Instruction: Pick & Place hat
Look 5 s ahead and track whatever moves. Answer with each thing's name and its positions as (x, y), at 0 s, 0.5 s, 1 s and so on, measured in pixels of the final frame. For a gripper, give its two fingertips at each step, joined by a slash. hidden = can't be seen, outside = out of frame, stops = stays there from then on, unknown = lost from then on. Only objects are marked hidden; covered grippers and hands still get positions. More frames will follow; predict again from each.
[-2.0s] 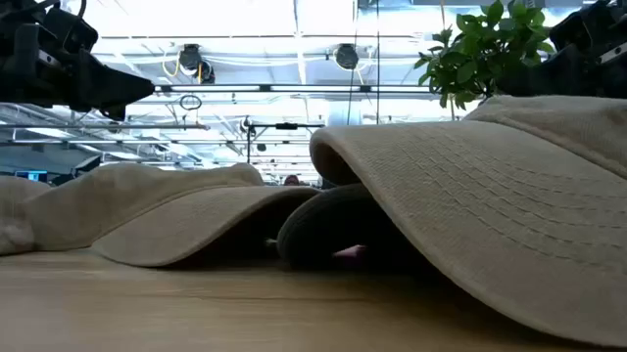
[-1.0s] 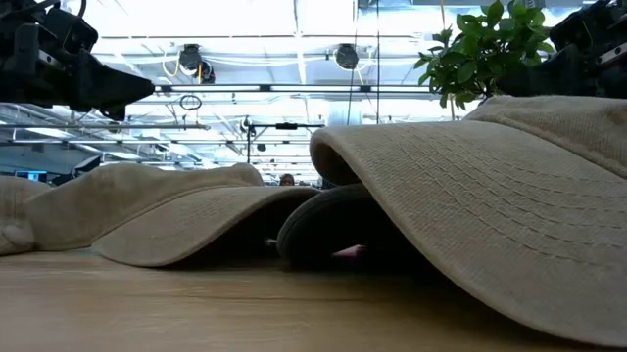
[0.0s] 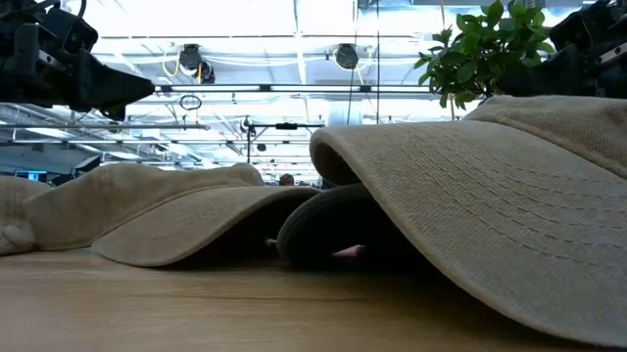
tan baseball cap: hidden hidden hidden hidden hidden hidden hidden (400, 115) (390, 121) (377, 128) (365, 135)
tan baseball cap: (509, 207) (509, 207) (509, 207) (509, 207) (509, 207) (509, 207) (502, 167) (503, 199) (504, 209) stops
robot's right gripper: (499, 109)/(499, 109) (483, 90)/(483, 90) (388, 68)/(388, 68) (340, 66)/(340, 67) (381, 138)/(370, 138) (434, 208)/(411, 200) (475, 262)/(464, 254) (421, 158)/(421, 158) (393, 77)/(393, 77) (368, 85)/(368, 85) (358, 121)/(359, 121)

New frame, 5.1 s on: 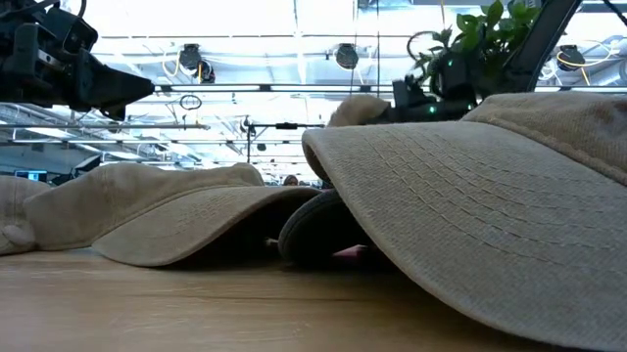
tan baseball cap: (362, 137) (361, 151) (368, 155) (381, 153) (381, 151) (380, 146) (378, 140) hidden hidden hidden hidden
robot's right gripper: (361, 132)/(361, 133) (369, 164)/(369, 165) (372, 165)/(372, 167) (387, 156)/(388, 157) (394, 171)/(397, 173) (386, 144)/(388, 147) (382, 128)/(382, 128) (398, 163)/(399, 163) (412, 180)/(413, 180) (416, 162)/(424, 166) (415, 128)/(421, 132)

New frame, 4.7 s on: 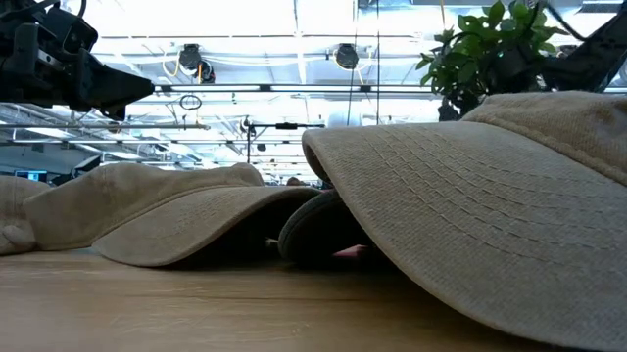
tan baseball cap: (12, 215) (12, 215) (12, 215) (12, 215) (12, 215) (12, 215) (12, 215) (12, 216) (15, 187) (96, 118) (197, 66)
robot's left gripper: (156, 87)/(153, 84) (156, 87)/(153, 84) (156, 86)/(153, 84) (156, 57)/(153, 53) (174, 75)/(174, 75) (89, 136)/(89, 135) (19, 146)/outside outside outside (78, 57)/(78, 56) (210, 54)/(211, 54)
robot's right gripper: (419, 153)/(428, 157) (409, 119)/(413, 122) (404, 139)/(404, 139) (421, 155)/(421, 155) (422, 158)/(422, 158) (468, 162)/(468, 162) (461, 149)/(461, 149) (455, 144)/(455, 144) (448, 147)/(448, 147) (431, 143)/(431, 143) (389, 77)/(391, 85)

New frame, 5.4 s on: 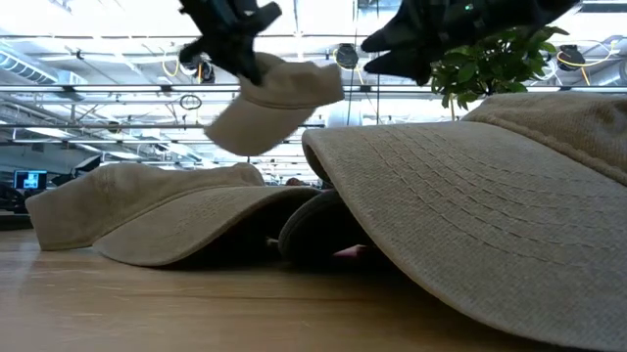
tan baseball cap: (277, 102) (303, 111) (329, 121) (345, 127) hidden hidden hidden hidden hidden hidden hidden
robot's left gripper: (261, 84)/(262, 84) (300, 81)/(301, 80) (306, 77)/(313, 73) (276, 83)/(292, 72) (234, 52)/(246, 43) (230, 50)/(241, 41) (221, 55)/(233, 47) (247, 73)/(256, 67) (260, 86)/(273, 78) (265, 136)/(270, 131) (285, 152)/(282, 152)
robot's right gripper: (360, 53)/(364, 72) (325, 58)/(336, 78) (332, 78)/(332, 79) (347, 78)/(348, 78) (368, 113)/(368, 113) (363, 148)/(363, 148) (383, 125)/(389, 125) (404, 109)/(409, 112) (433, 109)/(433, 112) (451, 148)/(451, 149) (438, 135)/(441, 139)

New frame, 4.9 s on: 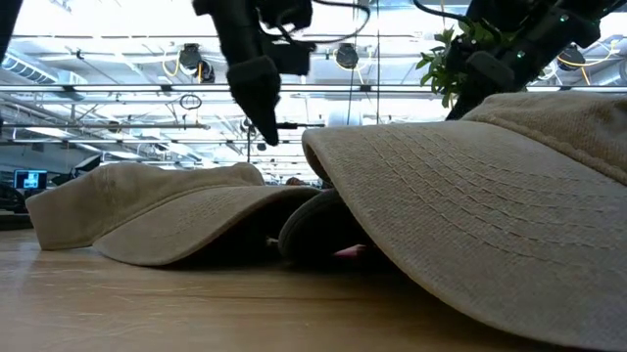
dark grey baseball cap: hidden hidden hidden hidden hidden hidden hidden (214, 142) (229, 124) (250, 107) (246, 143)
robot's left gripper: (280, 148)/(278, 148) (276, 190)/(262, 192) (267, 209)/(256, 211) (248, 201)/(248, 201) (262, 175)/(258, 178) (277, 195)/(261, 201) (268, 229)/(253, 232) (256, 181)/(255, 181) (247, 82)/(248, 82) (244, 89)/(245, 89) (219, 131)/(220, 131)
robot's right gripper: (440, 137)/(442, 141) (430, 126)/(435, 132) (427, 122)/(432, 128) (427, 121)/(431, 128) (429, 120)/(431, 127) (428, 120)/(430, 126) (419, 110)/(422, 116) (417, 107)/(420, 113) (417, 106)/(419, 111) (418, 105)/(419, 110) (412, 100)/(414, 105)

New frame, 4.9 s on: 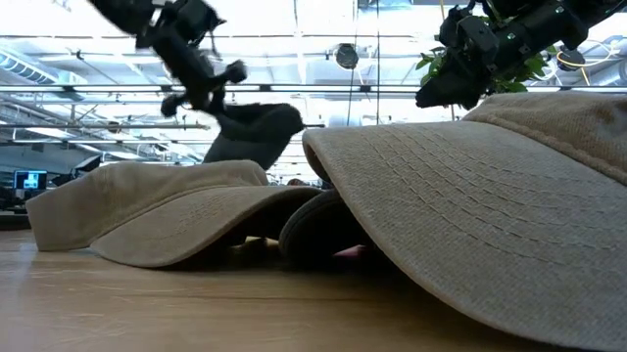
dark grey baseball cap: (253, 137) (221, 166) hidden hidden hidden hidden hidden hidden hidden hidden hidden
robot's left gripper: (229, 120)/(230, 119) (189, 149)/(191, 148) (180, 155)/(193, 149) (183, 125)/(201, 116) (233, 84)/(234, 83) (273, 58)/(273, 58) (286, 93)/(286, 93) (237, 135)/(237, 135) (198, 125)/(198, 125) (203, 122)/(203, 122) (202, 120)/(201, 120)
robot's right gripper: (415, 102)/(417, 107) (409, 99)/(412, 103) (410, 99)/(413, 102) (411, 100)/(413, 102) (411, 100)/(413, 102) (410, 99)/(412, 101) (415, 105)/(415, 106) (422, 116)/(422, 116) (472, 129)/(472, 129) (537, 89)/(537, 89) outside

